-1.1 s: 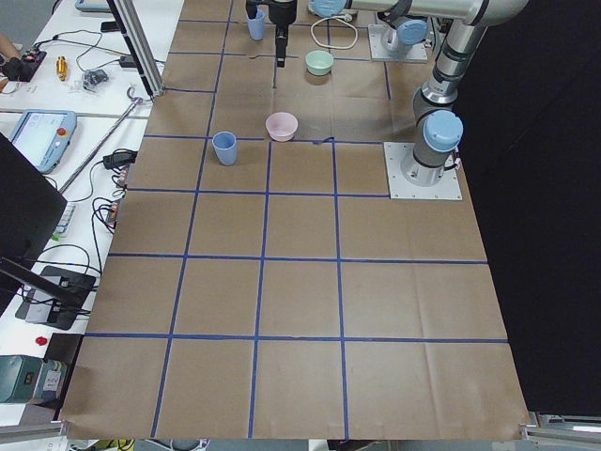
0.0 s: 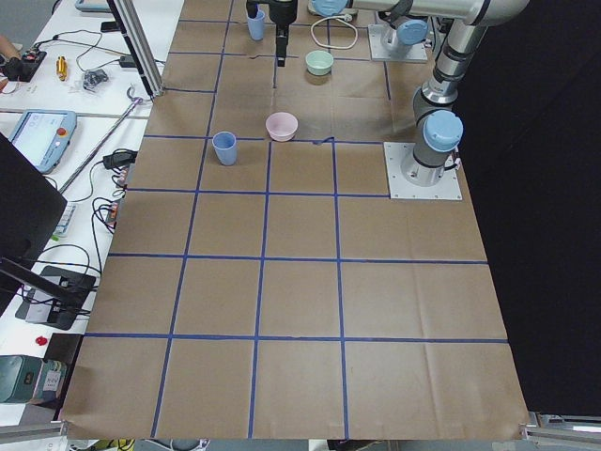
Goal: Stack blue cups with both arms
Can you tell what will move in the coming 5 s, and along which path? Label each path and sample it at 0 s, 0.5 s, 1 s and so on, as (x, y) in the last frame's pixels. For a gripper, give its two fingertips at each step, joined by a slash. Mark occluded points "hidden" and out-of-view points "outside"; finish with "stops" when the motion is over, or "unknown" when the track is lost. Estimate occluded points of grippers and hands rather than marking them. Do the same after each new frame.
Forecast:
blue cup: (224, 148) (224, 148) (224, 148) (224, 148) (224, 148) (224, 148) (223, 147) (221, 137) (220, 111) (227, 101) (234, 90)
robot's left gripper: (281, 67)/(282, 49) (281, 66)/(283, 48) (280, 67)/(281, 48) (257, 83)/(259, 65) (228, 122)/(231, 103) (223, 141)/(225, 123) (225, 141)/(226, 133) (223, 132)/(223, 131) (221, 93)/(222, 91) (238, 74)/(238, 73) (241, 74)/(242, 69)
robot's right gripper: outside outside outside outside outside outside outside outside (262, 14)/(264, 4) (264, 19)/(265, 10) (262, 15)/(262, 14)

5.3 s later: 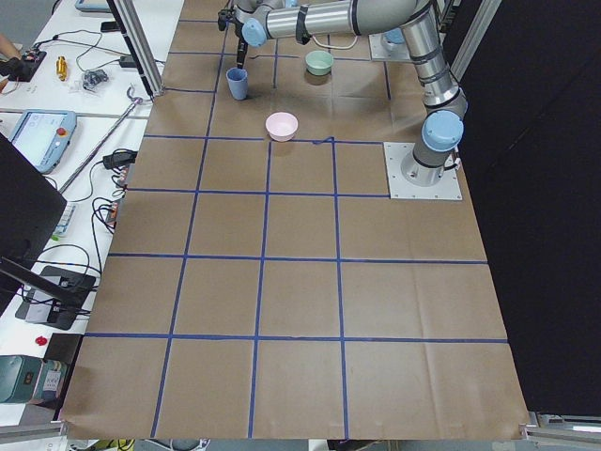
blue cup: hidden hidden hidden (241, 22) (239, 40) (237, 57) (237, 65) (237, 71) stops
robot's left gripper: (241, 69)/(243, 58) (249, 51)/(253, 36) (267, 57)/(268, 41) (280, 63)/(279, 45) stops
robot's right gripper: (257, 6)/(257, 6) outside outside (247, 13)/(248, 12) (245, 35)/(246, 35) (243, 47)/(244, 46) (244, 55)/(244, 55) (243, 63)/(245, 59) (235, 52)/(244, 41) (250, 19)/(256, 6) outside

